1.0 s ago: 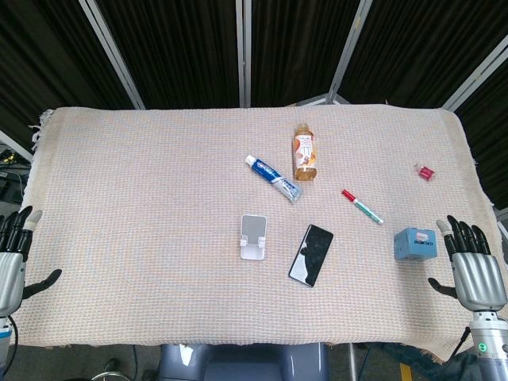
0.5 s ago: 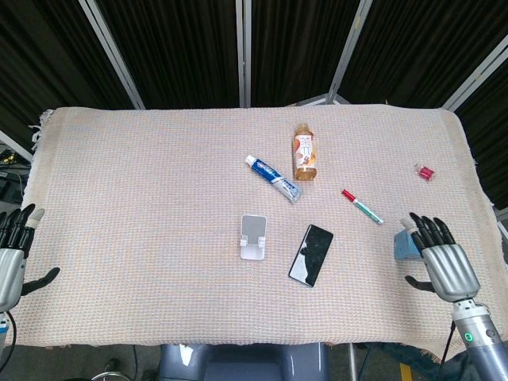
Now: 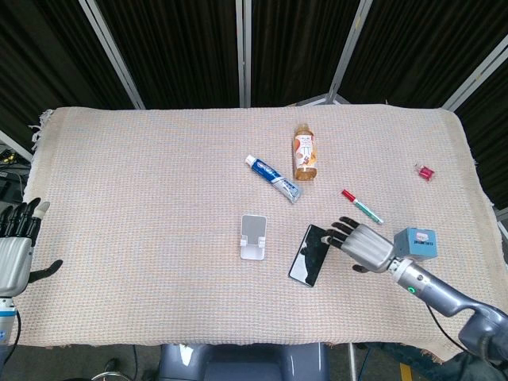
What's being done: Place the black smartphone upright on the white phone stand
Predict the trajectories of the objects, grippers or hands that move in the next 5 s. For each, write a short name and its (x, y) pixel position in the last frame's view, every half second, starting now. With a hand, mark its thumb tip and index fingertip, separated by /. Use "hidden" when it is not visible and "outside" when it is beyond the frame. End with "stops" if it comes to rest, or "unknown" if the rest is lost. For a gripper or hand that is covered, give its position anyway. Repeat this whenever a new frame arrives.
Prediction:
black smartphone: (311, 256) (311, 256) (311, 256) (311, 256) (311, 256) (316, 261) (318, 251) (300, 215) (276, 201) (259, 215) (253, 220)
right robot hand: (354, 268)/(322, 239) (311, 266)/(283, 252) (314, 264)/(288, 251) (318, 263)/(293, 254) (320, 264)/(295, 257) (322, 268)/(296, 258) (326, 259)/(299, 253) (312, 219)/(289, 210) (292, 203)/(271, 194) (275, 214)/(252, 209) (268, 219)/(245, 215)

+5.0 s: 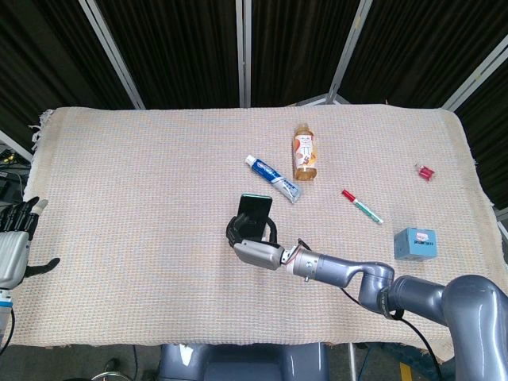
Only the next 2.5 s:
right robot hand: (268, 219)/(245, 215) (268, 220)/(245, 217) (271, 220)/(248, 217) (273, 219)/(244, 213) (279, 218)/(255, 208) (298, 213)/(279, 198)

